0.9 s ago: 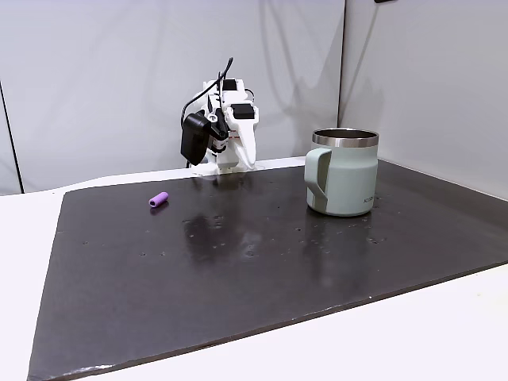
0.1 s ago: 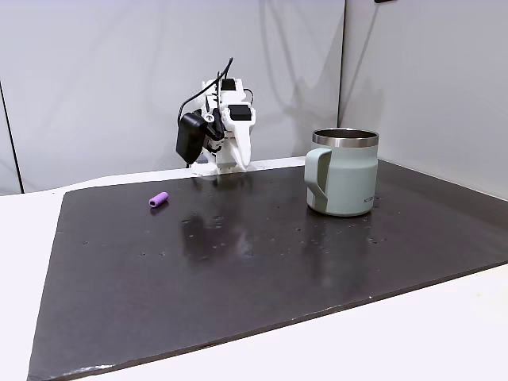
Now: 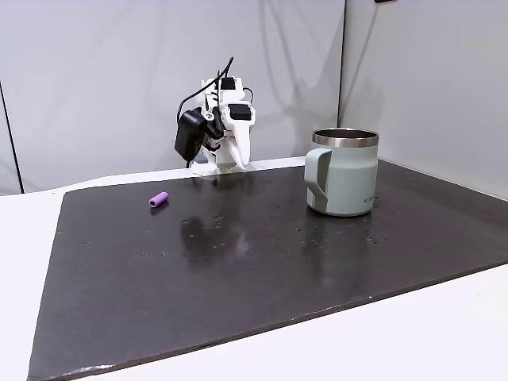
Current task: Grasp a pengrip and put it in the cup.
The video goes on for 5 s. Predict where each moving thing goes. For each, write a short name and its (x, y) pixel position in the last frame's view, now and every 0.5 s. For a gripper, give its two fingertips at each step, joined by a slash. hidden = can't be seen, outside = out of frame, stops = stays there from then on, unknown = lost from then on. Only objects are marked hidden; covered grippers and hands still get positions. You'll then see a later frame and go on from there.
purple pen grip: (159, 199) (159, 199) (159, 199) (159, 199) (159, 199) (159, 199) (159, 199) (159, 199) (158, 199) (157, 200) (163, 185)
white robot gripper: (244, 169)/(246, 165) (231, 147)/(235, 146) (203, 121)/(209, 121) (180, 124)/(192, 124) (156, 126)/(176, 127) (134, 144)/(158, 146) (130, 172)/(158, 175) (133, 192)/(163, 196) (144, 204)/(170, 208) (146, 203)/(159, 207) (152, 188)/(161, 192)

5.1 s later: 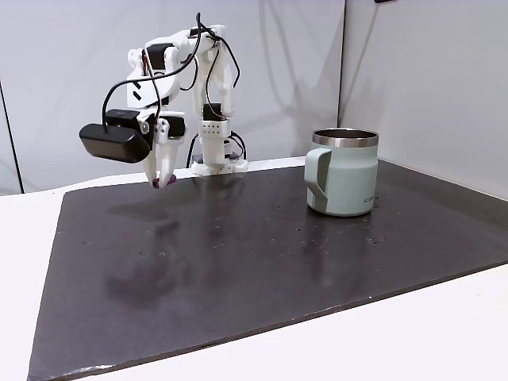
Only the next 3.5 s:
purple pen grip: (164, 181) (198, 133) (240, 98) (271, 68) (313, 77) (343, 97) hidden hidden
white robot gripper: (153, 184)/(162, 188) (189, 137)/(196, 138) (231, 100)/(237, 101) (258, 72)/(264, 69) (301, 84)/(308, 79) (333, 103)/(341, 100) (338, 113)/(357, 107) (342, 122)/(373, 113)

